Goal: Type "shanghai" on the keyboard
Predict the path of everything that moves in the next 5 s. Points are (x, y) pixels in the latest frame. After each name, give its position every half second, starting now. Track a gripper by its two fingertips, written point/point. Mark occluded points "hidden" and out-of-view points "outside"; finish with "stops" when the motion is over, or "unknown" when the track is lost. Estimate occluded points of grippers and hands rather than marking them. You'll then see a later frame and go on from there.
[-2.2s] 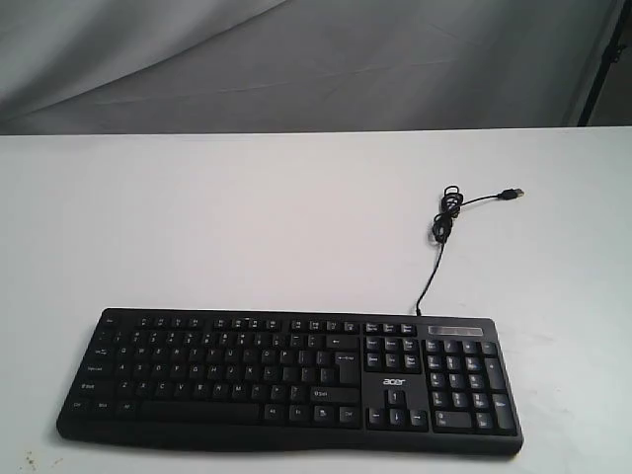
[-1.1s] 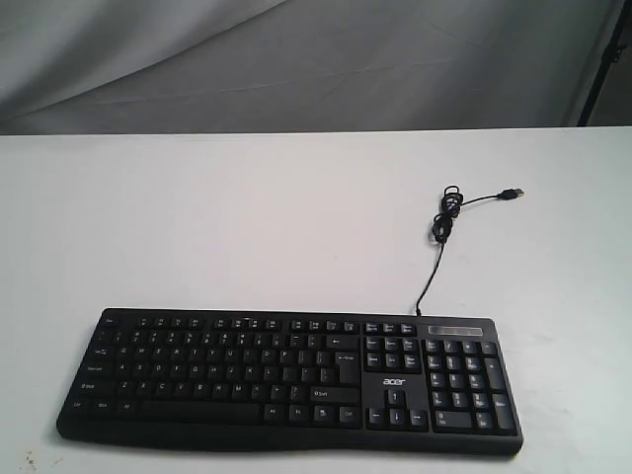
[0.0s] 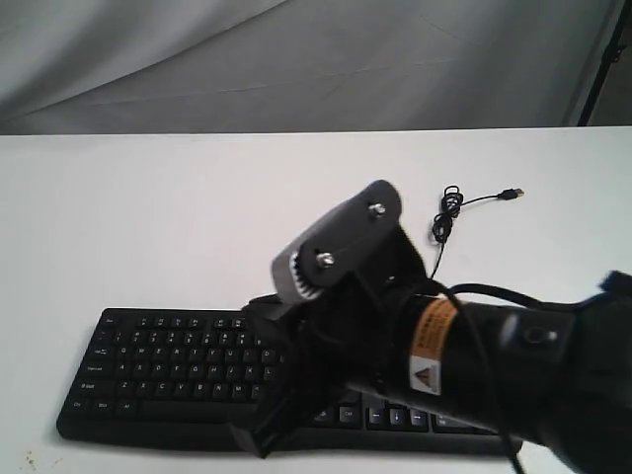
robot's right gripper: (248, 317)/(248, 317) (168, 310)/(168, 310) (126, 317)/(126, 317) (135, 352)/(135, 352) (126, 363)/(126, 363) (126, 366)/(126, 366) (129, 368)/(129, 368) (128, 359)/(128, 359) (171, 348)/(171, 348) (200, 358)/(200, 358) (200, 357)/(200, 357)

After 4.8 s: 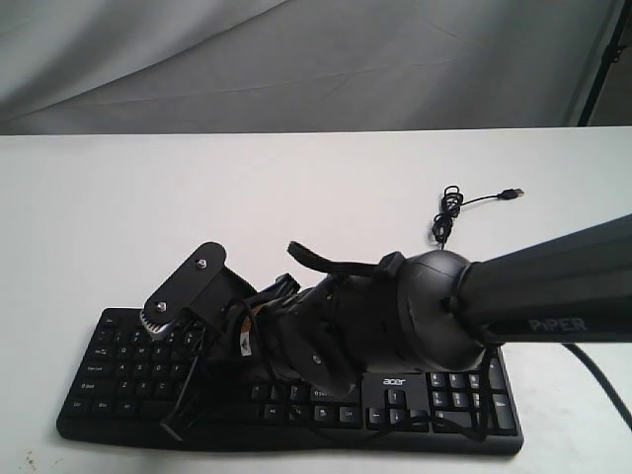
robot's right gripper: (200, 358)/(200, 358) (204, 359)/(204, 359) (208, 367)/(208, 367) (165, 341)/(165, 341) (112, 359)/(112, 359) (113, 361)/(113, 361) (115, 363)/(115, 363) (116, 365)/(116, 365) (116, 365)/(116, 365) (116, 364)/(116, 364) (180, 360)/(180, 360)

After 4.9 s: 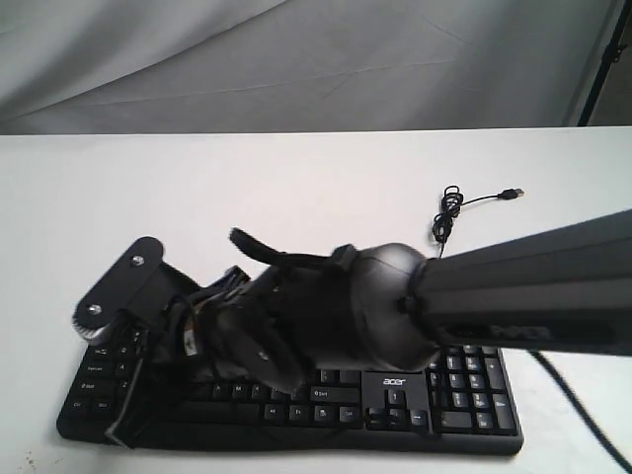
robot's right gripper: (149, 357)/(149, 357) (212, 374)/(212, 374) (213, 378)/(213, 378) (214, 380)/(214, 380) (189, 355)/(189, 355) (193, 365)/(193, 365) (191, 361)/(191, 361) (192, 364)/(192, 364) (192, 362)/(192, 362) (212, 366)/(212, 366) (209, 362)/(209, 362)

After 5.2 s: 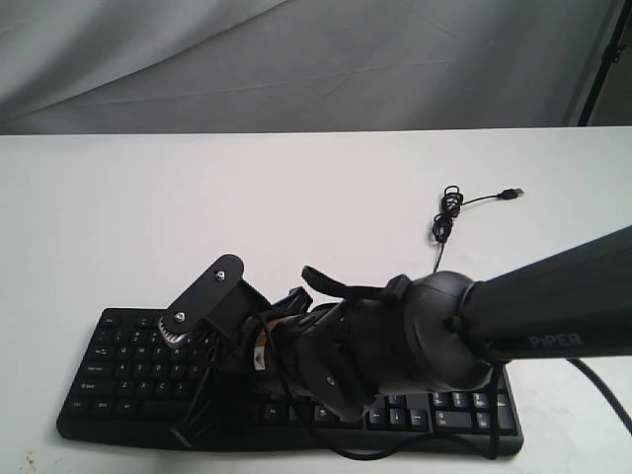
robot's right gripper: (210, 364)/(210, 364) (210, 365)/(210, 365) (109, 354)/(109, 354) (113, 362)/(113, 362) (113, 369)/(113, 369) (113, 369)/(113, 369) (113, 369)/(113, 369) (109, 352)/(109, 352) (233, 337)/(233, 337) (241, 336)/(241, 336) (247, 345)/(247, 345)

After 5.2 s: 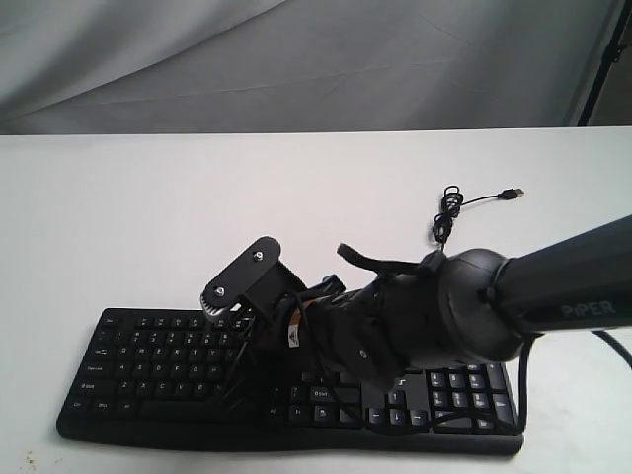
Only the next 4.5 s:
robot's right gripper: (247, 346)/(247, 346) (247, 345)/(247, 345) (280, 338)/(280, 338) (360, 372)/(360, 372) (492, 321)/(492, 321) outside outside stops

